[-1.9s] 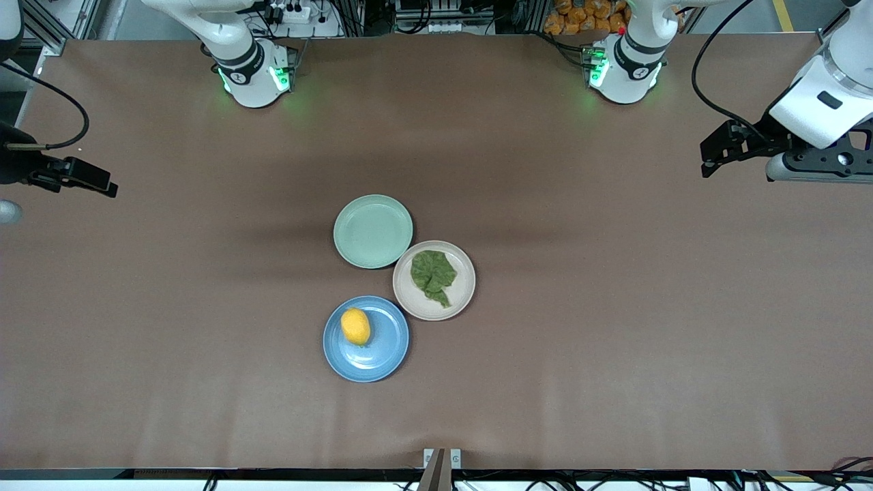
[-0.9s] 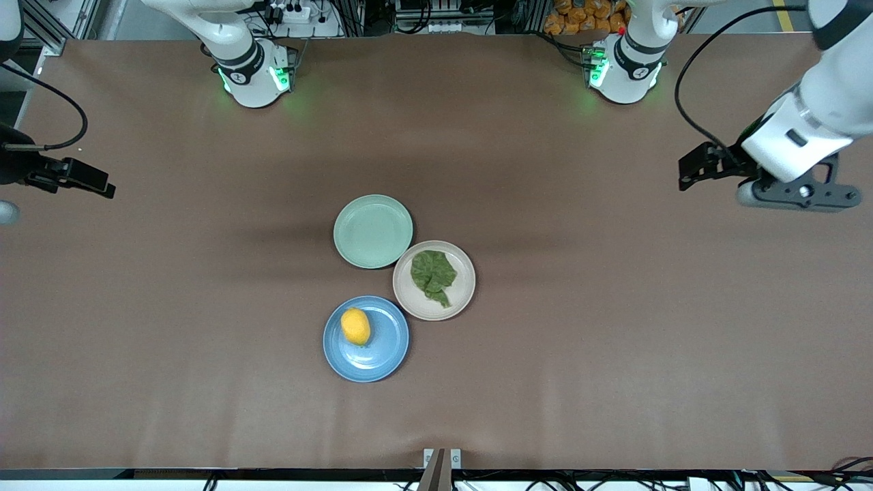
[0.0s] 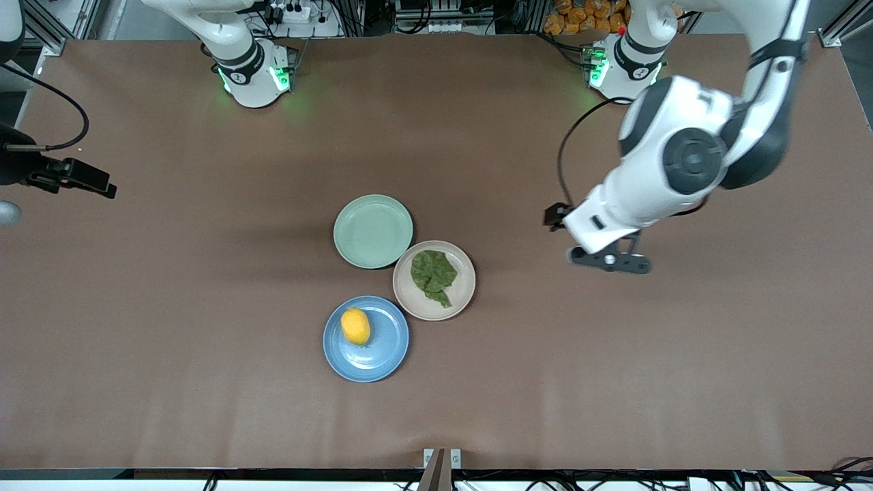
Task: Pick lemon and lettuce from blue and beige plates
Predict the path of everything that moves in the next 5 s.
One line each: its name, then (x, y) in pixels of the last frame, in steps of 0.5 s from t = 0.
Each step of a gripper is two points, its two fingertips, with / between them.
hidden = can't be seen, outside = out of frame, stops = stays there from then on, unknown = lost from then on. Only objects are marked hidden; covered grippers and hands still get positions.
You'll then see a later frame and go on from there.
robot's left gripper: (554, 226)/(599, 234) (468, 241)/(510, 246) (424, 251)/(462, 255) (424, 264)/(461, 267) (421, 269)/(456, 274) (417, 273)/(453, 278) (416, 278)/(450, 283) (416, 280)/(450, 285) (415, 282)/(448, 287) (423, 288)/(437, 289) (426, 289)/(426, 289)
robot's right gripper: (61, 188)/(113, 193) (61, 188)/(113, 193) (61, 188)/(113, 193) (70, 194)/(120, 198) (163, 239)/(209, 236) (160, 239)/(207, 236) (160, 239)/(207, 236) (160, 238)/(207, 235) (160, 238)/(207, 235) (167, 238)/(214, 234) (185, 242)/(232, 237)

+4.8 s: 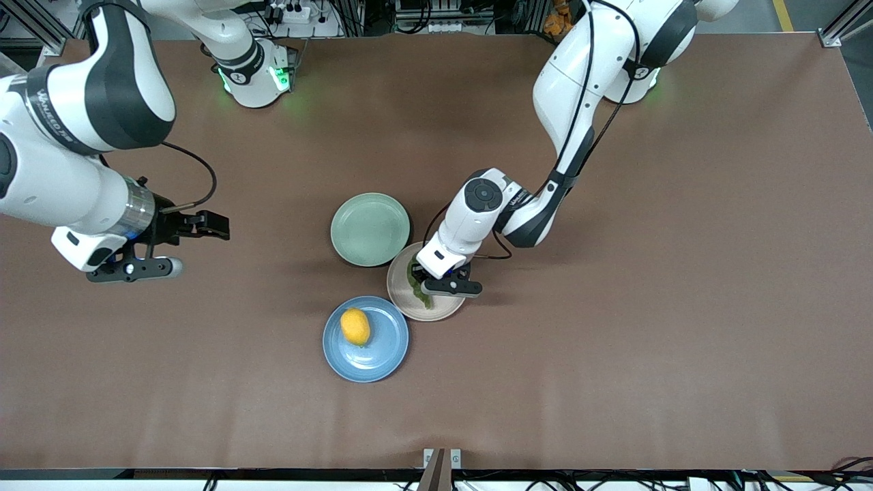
green lettuce leaf: (424, 280) (448, 281) (472, 282) (496, 284) (555, 291) (614, 299) (654, 306) (654, 310) (655, 314) (656, 318) (656, 322)
robot's left gripper: (427, 289)/(427, 289) (427, 284)/(427, 284) (450, 278)/(450, 278) (492, 292)/(492, 292) (556, 311)/(556, 311) (617, 319)/(618, 319) (660, 321)/(661, 321) (651, 321)/(674, 325) (623, 313)/(663, 316) (615, 304)/(655, 307) (615, 303)/(655, 306)
robot's right gripper: (180, 240)/(226, 234) (194, 245)/(240, 239) (206, 255)/(252, 248) (220, 262)/(264, 255) (227, 268)/(270, 261) (236, 270)/(279, 262) (261, 290)/(302, 285) (267, 296)/(308, 291) stops

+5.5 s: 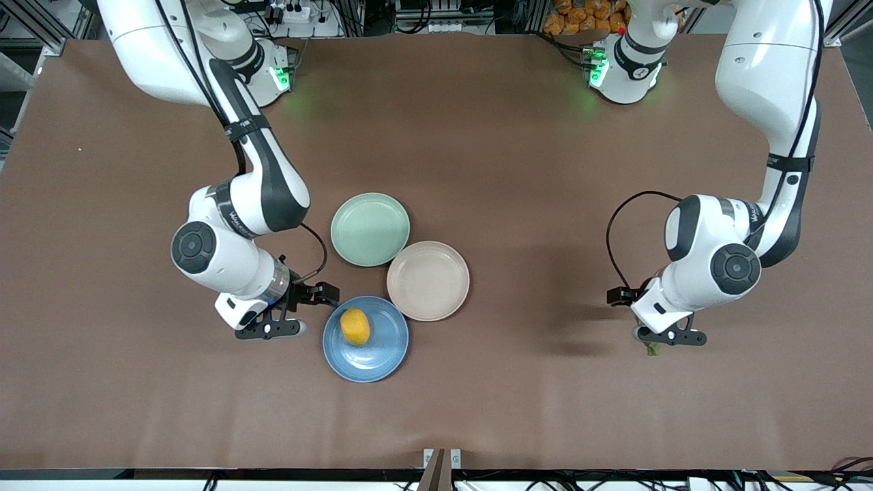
robot's left gripper: (613, 302)/(652, 306) (612, 302)/(651, 305) (612, 302)/(650, 305) (612, 302)/(650, 305) (612, 302)/(650, 305) (614, 304)/(653, 307) (626, 299)/(666, 302) (628, 282)/(669, 282) (613, 258)/(654, 257) (629, 236)/(671, 234) (647, 220)/(691, 217)
robot's right gripper: (297, 308)/(335, 303) (295, 309)/(333, 305) (296, 308)/(335, 304) (301, 307)/(338, 303) (309, 307)/(346, 303) (319, 318)/(356, 313) (330, 322)/(366, 318) (339, 323)/(375, 319) (343, 323)/(378, 320) (347, 326)/(371, 324) (344, 324)/(369, 321)

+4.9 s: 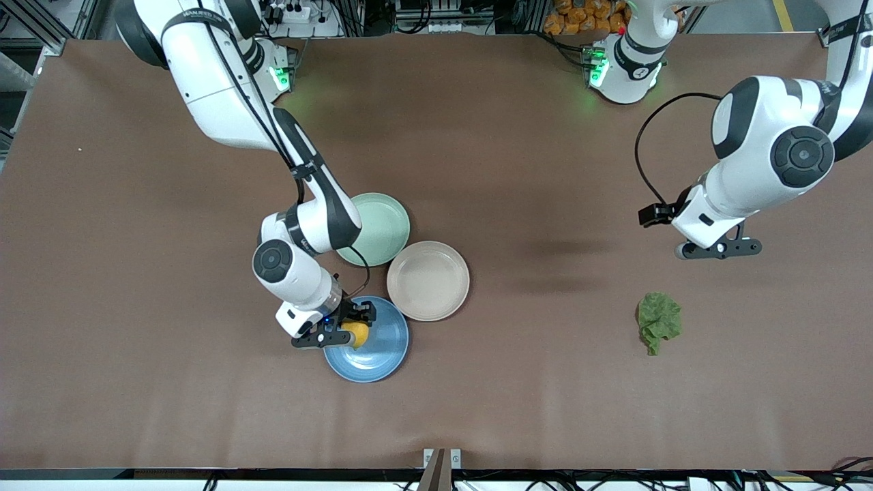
yellow lemon: (353, 330) (332, 330) (279, 323) (228, 314) (195, 301) (177, 286) (177, 273) (180, 269) (188, 269) (196, 271) (203, 273)
robot's left gripper: (646, 223)/(690, 220) (651, 206)/(696, 203) (666, 210)/(714, 206) (691, 214)/(744, 211) (699, 194)/(755, 193) stops
robot's right gripper: (346, 325)/(370, 323) (322, 323)/(347, 321) (276, 319)/(301, 314) (212, 305)/(239, 301) (174, 297)/(202, 292) (165, 281)/(192, 276) (164, 266)/(191, 261) (167, 262)/(194, 257) (178, 262)/(204, 258) (186, 266)/(211, 262) (192, 267)/(217, 263)

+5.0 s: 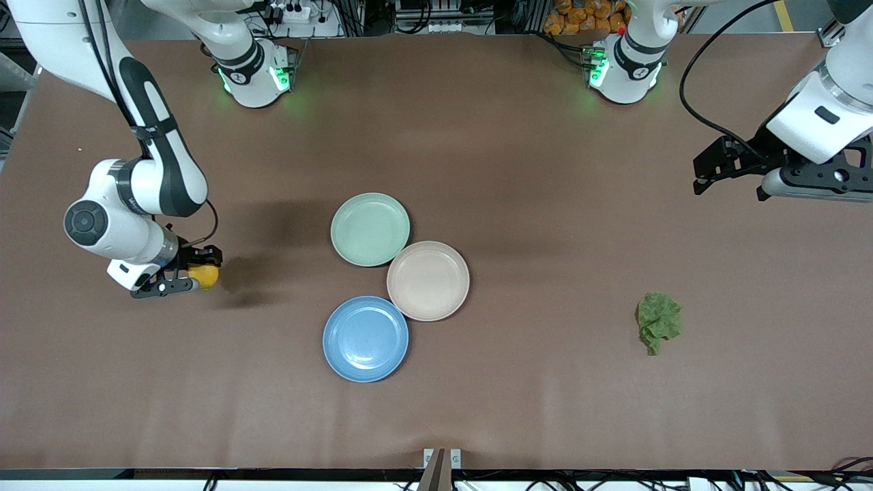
robot's right gripper: (192, 267)/(217, 263) (199, 272)/(223, 268) (203, 276)/(227, 272) (202, 277)/(228, 273) (194, 278)/(229, 272) (181, 277)/(217, 271) (168, 274)/(206, 267) (154, 265)/(194, 259) (140, 253)/(183, 247) (131, 241)/(178, 240) (116, 224)/(165, 225)

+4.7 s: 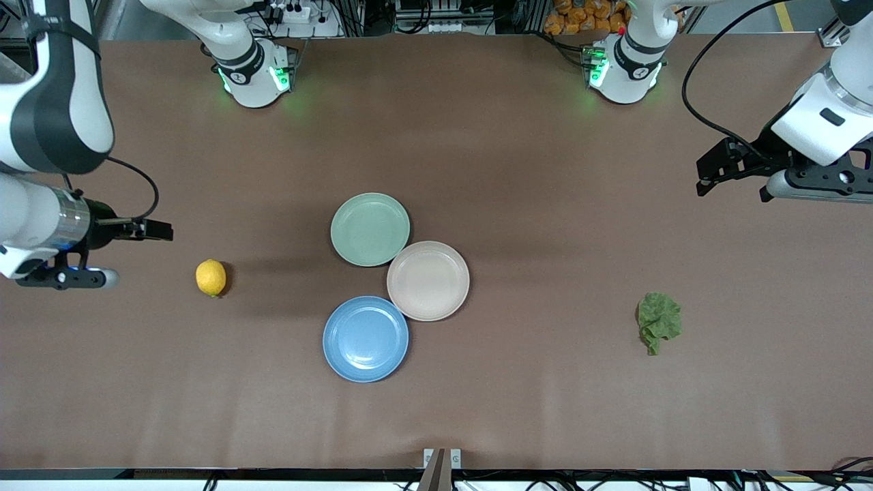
robot's right gripper: (123, 234)/(170, 235) (111, 221)/(161, 222) (67, 210)/(118, 210) (50, 195)/(102, 196) (37, 176)/(90, 177) (23, 159)/(79, 160) (14, 146)/(72, 146) (29, 173)/(85, 174) (54, 194)/(106, 194) (64, 190)/(114, 190) (59, 182)/(111, 181)

